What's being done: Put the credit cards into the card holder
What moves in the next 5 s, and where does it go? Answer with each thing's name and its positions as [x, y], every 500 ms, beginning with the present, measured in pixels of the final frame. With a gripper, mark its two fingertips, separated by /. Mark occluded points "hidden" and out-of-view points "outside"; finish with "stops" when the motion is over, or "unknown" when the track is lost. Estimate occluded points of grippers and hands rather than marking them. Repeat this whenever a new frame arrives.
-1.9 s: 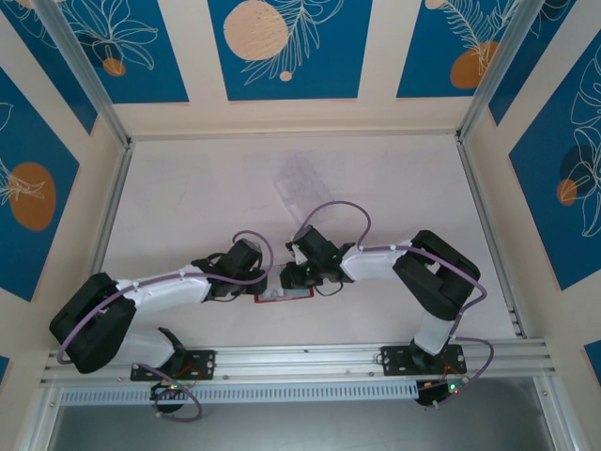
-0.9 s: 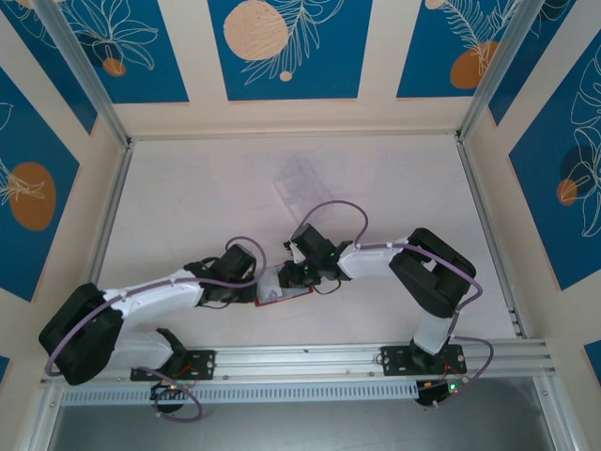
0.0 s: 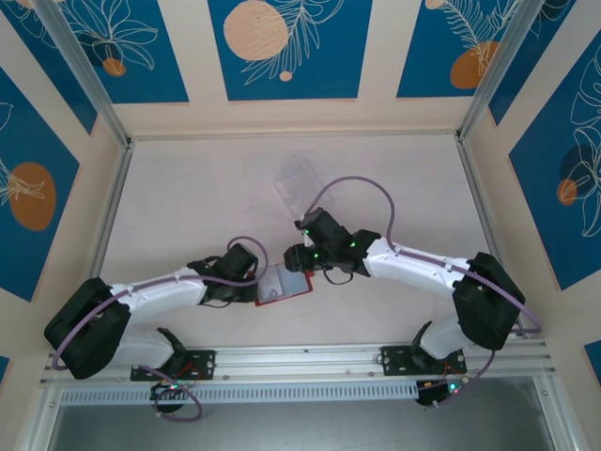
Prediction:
red card holder: [282, 283] [287, 280] [292, 277] [305, 271] [300, 272] [295, 273] [295, 273] [294, 272] stops
robot's left gripper: [249, 292]/[253, 292] [249, 292]/[253, 292] [255, 289]/[260, 290] [276, 282]/[281, 283] [276, 282]/[283, 283] [235, 289]/[245, 289] [241, 277]/[251, 277] [271, 264]/[280, 266] [270, 263]/[275, 264] [269, 269]/[273, 269] [269, 269]/[273, 270]
robot's right gripper: [288, 261]/[300, 259] [305, 274]/[318, 271] [321, 260]/[322, 260] [326, 258]/[327, 258] [293, 263]/[293, 263] [263, 269]/[273, 268] [289, 242]/[296, 242] [295, 269]/[301, 269] [287, 268]/[295, 268] [286, 266]/[296, 265] [296, 263]/[310, 265]

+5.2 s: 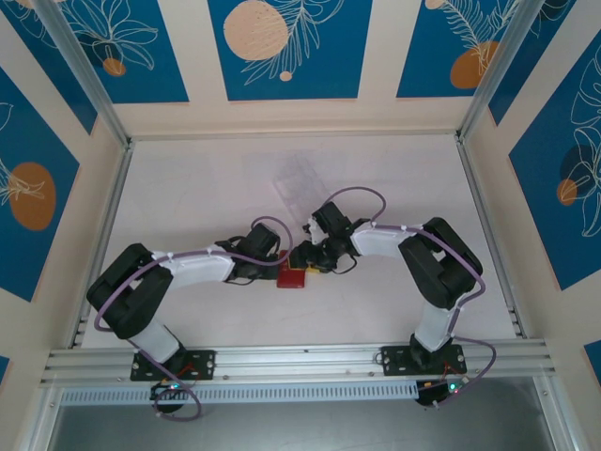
red card holder: [291, 269] [305, 261] [328, 264] [323, 276] [306, 284] stops
robot's left gripper: [270, 269]/[274, 269] [270, 268]/[275, 268] [246, 276]/[254, 277] [225, 278]/[233, 277] [238, 276]/[243, 276] [294, 267]/[298, 267] [299, 281]/[302, 281] stops
robot's right gripper: [291, 267]/[305, 269] [294, 265]/[295, 266] [355, 255]/[358, 255] [306, 281]/[316, 275] [307, 266]/[323, 263] [326, 263]/[337, 265] [326, 269]/[332, 270] [327, 269]/[331, 270] [325, 271]/[326, 271] [315, 279]/[316, 279] [312, 279]/[312, 279]

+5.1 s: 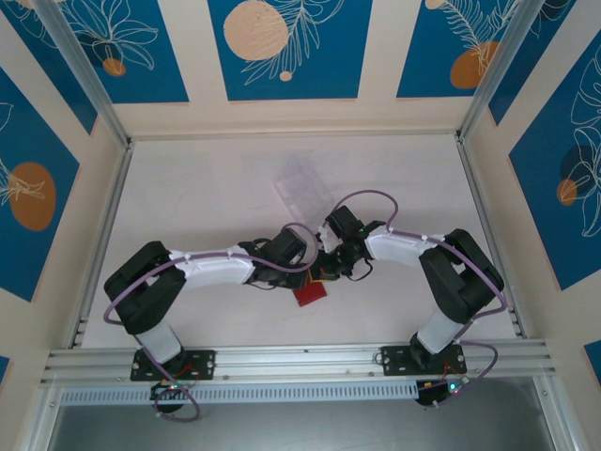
robot's left gripper: [299, 281]/[302, 281] [299, 281]/[302, 281] [299, 281]/[301, 281] [286, 266]/[291, 266] [239, 246]/[258, 246] [200, 258]/[234, 257] [177, 241]/[214, 238] [171, 220]/[205, 219] [168, 216]/[202, 215] [171, 211]/[204, 211] [173, 214]/[206, 213]
robot's right gripper: [311, 279]/[312, 279] [310, 281]/[311, 281] [309, 282]/[310, 282] [308, 281]/[308, 281] [298, 271]/[307, 270] [301, 233]/[332, 230] [372, 204]/[407, 210] [381, 214]/[415, 216] [388, 208]/[420, 209] [384, 209]/[415, 210] [382, 209]/[413, 209]

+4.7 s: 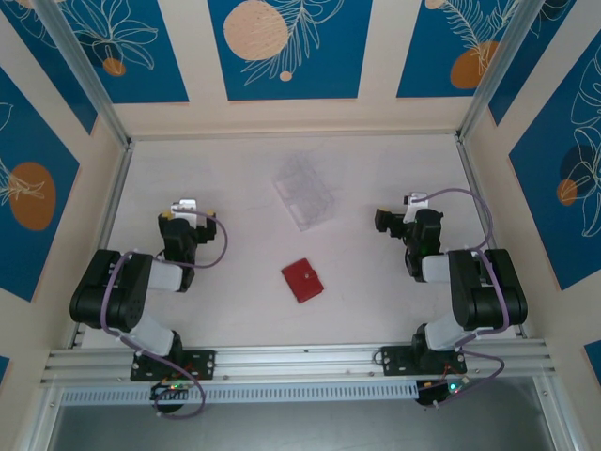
robot's left gripper: [173, 213]/[206, 212] [173, 214]/[206, 213] [174, 214]/[207, 214] [177, 213]/[210, 214] [187, 215]/[219, 220] stops

